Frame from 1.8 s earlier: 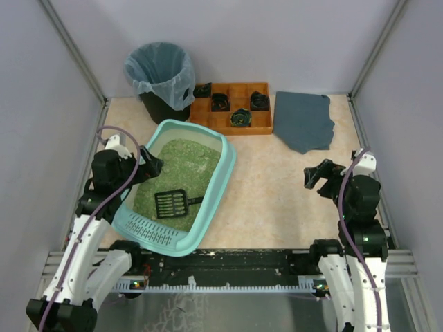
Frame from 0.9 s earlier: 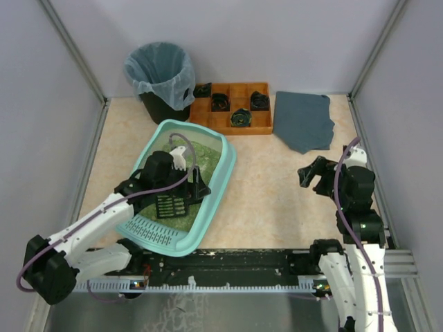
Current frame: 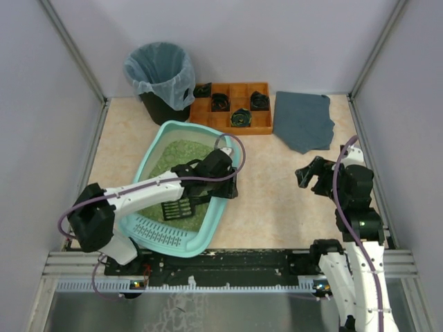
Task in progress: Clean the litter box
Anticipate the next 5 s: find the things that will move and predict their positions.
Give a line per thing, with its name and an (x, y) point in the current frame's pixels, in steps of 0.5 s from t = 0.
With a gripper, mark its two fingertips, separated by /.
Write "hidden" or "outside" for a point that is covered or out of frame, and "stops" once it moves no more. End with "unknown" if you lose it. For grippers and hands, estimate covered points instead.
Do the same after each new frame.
teal litter box: (180, 190) (219, 185) (224, 184) stops
black slotted scoop: (181, 207) (223, 200) (228, 199) stops
black trash bin with blue liner: (161, 83) (161, 83) (161, 83) (161, 83) (161, 83) (161, 83) (161, 83) (160, 84) (159, 90) (158, 100) (156, 107)
robot's left gripper: (226, 193)/(237, 195) (262, 177)/(272, 178) (262, 169)/(279, 175) (219, 134)/(240, 145) (178, 83)/(199, 91) (168, 70)/(186, 77) (172, 76)/(184, 81) (173, 77)/(181, 81) (180, 82)/(180, 82) (182, 92)/(182, 92) (183, 103)/(183, 103)

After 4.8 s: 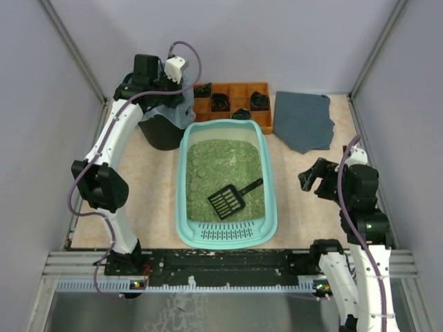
robot's left gripper: (184, 100)/(184, 100) (178, 108)/(182, 110) (162, 94)/(177, 102) (216, 166)/(223, 179) (238, 193)/(245, 204) (249, 187)/(253, 194) (248, 191)/(250, 194) (244, 182)/(249, 191) (240, 187)/(245, 195) (238, 193)/(241, 197) (237, 184)/(240, 188)

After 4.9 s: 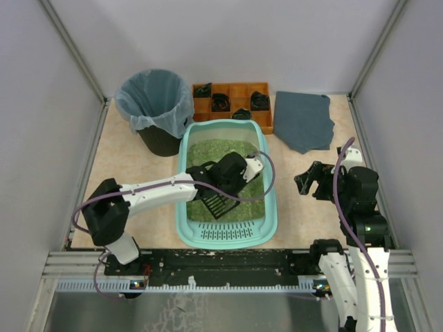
black slotted scoop: (223, 198) (213, 197) (222, 185) (223, 177) (221, 178) (221, 179) (221, 180) (221, 181) (221, 177) (231, 167) (230, 177)
robot's left gripper: (238, 185)/(240, 189) (224, 181)/(227, 185) (232, 167)/(235, 171) (234, 162)/(236, 167) (233, 163)/(234, 168) (233, 165)/(234, 171) (234, 167)/(235, 172) (234, 167)/(235, 173) (228, 158)/(232, 170) (191, 150)/(207, 162) (166, 176)/(184, 179)
robot's right gripper: (296, 177)/(317, 179) (292, 172)/(312, 174) (279, 153)/(292, 155) (258, 149)/(269, 151) (241, 152)/(250, 152) (234, 159)/(241, 159) (233, 160)/(238, 160) (233, 162)/(235, 162) (235, 159)/(237, 159) (246, 155)/(249, 155) (235, 168)/(238, 168)

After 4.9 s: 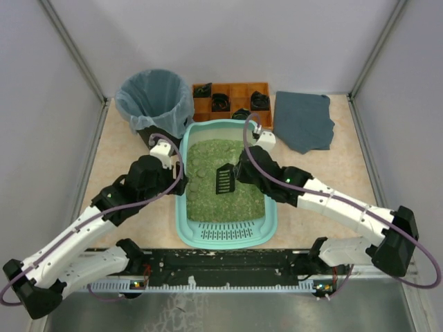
black slotted scoop: (229, 176) (232, 179) (229, 183) (218, 185) (206, 185) (205, 187) (210, 183) (222, 170) (230, 162) (236, 159) (230, 161)
robot's left gripper: (168, 174)/(187, 178) (167, 179)/(183, 180) (178, 178)/(187, 178) (181, 179)/(189, 180) (181, 179)/(189, 180) (178, 178)/(187, 180) (174, 178)/(187, 181) (168, 175)/(183, 178) (168, 174)/(183, 177) (172, 175)/(185, 178) (175, 176)/(188, 180)
robot's right gripper: (236, 168)/(238, 168) (237, 169)/(240, 170) (236, 172)/(238, 173) (224, 176)/(226, 177) (210, 175)/(212, 176) (217, 177)/(219, 177) (226, 171)/(228, 172) (240, 160)/(242, 161) (253, 155)/(254, 157) (259, 154)/(260, 156) (255, 154)/(256, 155)

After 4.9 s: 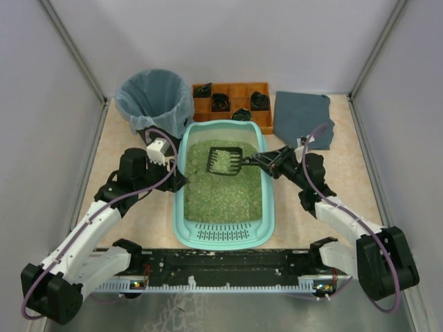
black slotted scoop: (229, 161) (236, 158) (231, 165) (225, 176) (208, 179) (206, 182) (211, 181) (226, 171) (228, 169) (233, 167) (234, 163)
green litter clump: (195, 178) (195, 178) (195, 178) (195, 178) (195, 178) (196, 180) (203, 179) (218, 170) (219, 168) stops
green litter clump: (189, 187) (189, 187) (189, 187) (189, 187) (189, 187) (190, 188) (197, 187) (210, 176) (214, 175) (218, 174) (225, 170)
robot's right gripper: (254, 154)/(254, 155) (259, 153)/(260, 155) (250, 156)/(251, 157) (234, 164)/(237, 165) (216, 167)/(218, 168) (216, 172)/(218, 173) (228, 170)/(230, 171) (247, 164)/(248, 166) (252, 160)/(253, 161) stops

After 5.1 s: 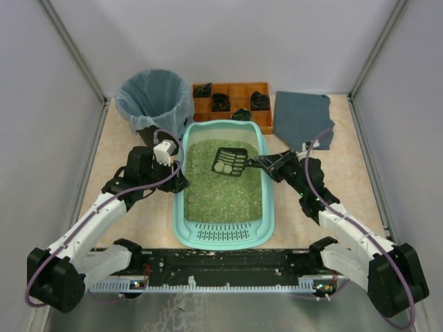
black slotted scoop: (234, 162) (231, 162) (228, 163) (225, 158) (219, 137) (206, 109) (192, 85) (178, 76) (165, 80) (162, 75) (160, 75)
green litter clump: (219, 167) (216, 166) (214, 166) (210, 162) (203, 141) (191, 113) (177, 90) (164, 85) (154, 91) (154, 87) hidden
green litter clump: (227, 169) (225, 169) (222, 169) (218, 165) (212, 144) (199, 116) (185, 92) (173, 85) (162, 91) (161, 86) (158, 84)
robot's right gripper: (255, 157)/(256, 159) (250, 161)/(251, 163) (252, 158)/(252, 160) (250, 155)/(250, 157) (245, 135)/(245, 137) (232, 105)/(233, 107) (215, 79)/(216, 81) (197, 69)/(199, 71) (181, 71)/(183, 72) (172, 68)/(174, 68) (164, 69)/(167, 68)

